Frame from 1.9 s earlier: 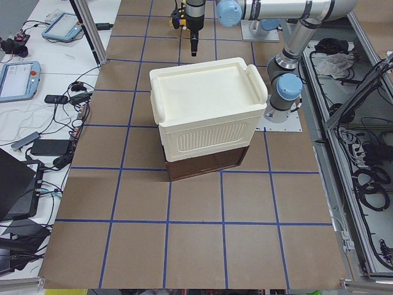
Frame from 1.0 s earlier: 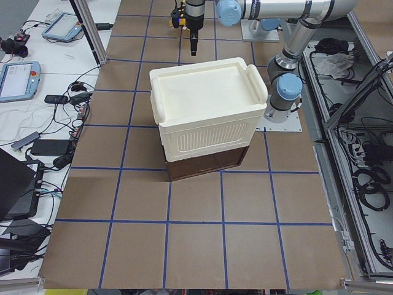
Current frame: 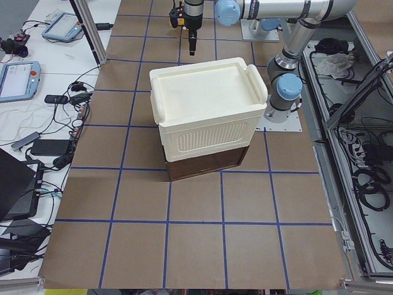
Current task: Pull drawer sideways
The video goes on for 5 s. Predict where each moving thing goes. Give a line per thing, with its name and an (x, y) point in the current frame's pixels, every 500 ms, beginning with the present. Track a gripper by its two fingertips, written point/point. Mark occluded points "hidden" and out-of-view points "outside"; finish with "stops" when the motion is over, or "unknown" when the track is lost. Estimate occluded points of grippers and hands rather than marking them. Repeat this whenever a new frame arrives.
black robot gripper: (192, 55)/(192, 52) (188, 65)/(188, 61) (184, 74)/(184, 70) (181, 83)/(181, 79) (180, 92)/(180, 87) (180, 96)/(180, 91) (180, 99)/(180, 95) (180, 101)/(180, 97) stops

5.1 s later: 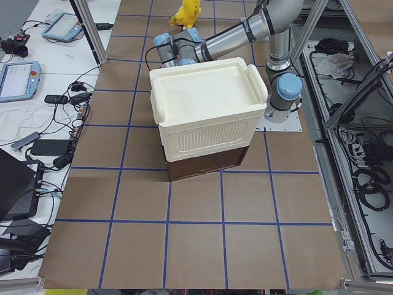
black robot gripper: (182, 102)/(182, 98) (182, 101)/(182, 97) (182, 101)/(182, 96) (182, 100)/(182, 96) (181, 100)/(181, 96) (181, 99)/(181, 95) (181, 97)/(181, 92) (181, 94)/(181, 90) (181, 93)/(181, 89) stops

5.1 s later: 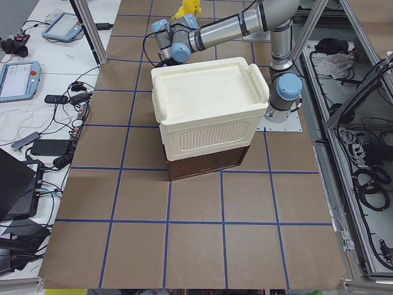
black robot gripper: (181, 90)/(181, 86) (180, 89)/(180, 85) (180, 88)/(180, 84) (180, 86)/(180, 82) (179, 85)/(179, 80) (179, 83)/(179, 79) (178, 77)/(178, 73) (176, 71)/(176, 66) (175, 62)/(175, 58) (174, 49)/(174, 45) (173, 52)/(173, 48)

